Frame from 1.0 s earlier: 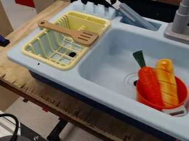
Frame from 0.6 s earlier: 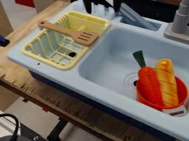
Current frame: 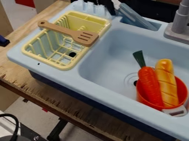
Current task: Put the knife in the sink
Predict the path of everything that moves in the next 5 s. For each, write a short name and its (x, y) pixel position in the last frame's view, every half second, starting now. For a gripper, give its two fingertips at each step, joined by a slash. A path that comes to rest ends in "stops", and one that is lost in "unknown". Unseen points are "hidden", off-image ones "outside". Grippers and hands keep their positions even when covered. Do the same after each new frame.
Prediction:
toy knife with blue handle: (124, 9) (124, 9) (124, 9) (124, 9) (125, 10) (125, 10) (126, 11) (125, 5) (124, 0) (122, 2) (125, 11)
black robot gripper: (96, 5)/(113, 15) (112, 7)/(121, 16) (122, 8)/(125, 19) (128, 9)/(127, 21) (130, 11)/(128, 22) (132, 14)/(129, 23) (133, 16)/(129, 24) (132, 10)/(129, 18) outside outside (133, 16)/(129, 24)

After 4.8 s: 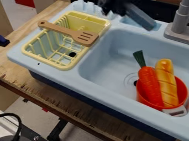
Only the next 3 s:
toy knife with blue handle: (119, 4) (133, 22) (143, 33) (142, 39) (145, 49) stops
black robot gripper: (126, 8)/(123, 16) (142, 28)/(139, 36) (157, 43)/(154, 52) (161, 43)/(151, 55) (166, 38)/(151, 57) (161, 26)/(140, 40) (157, 15)/(130, 23)

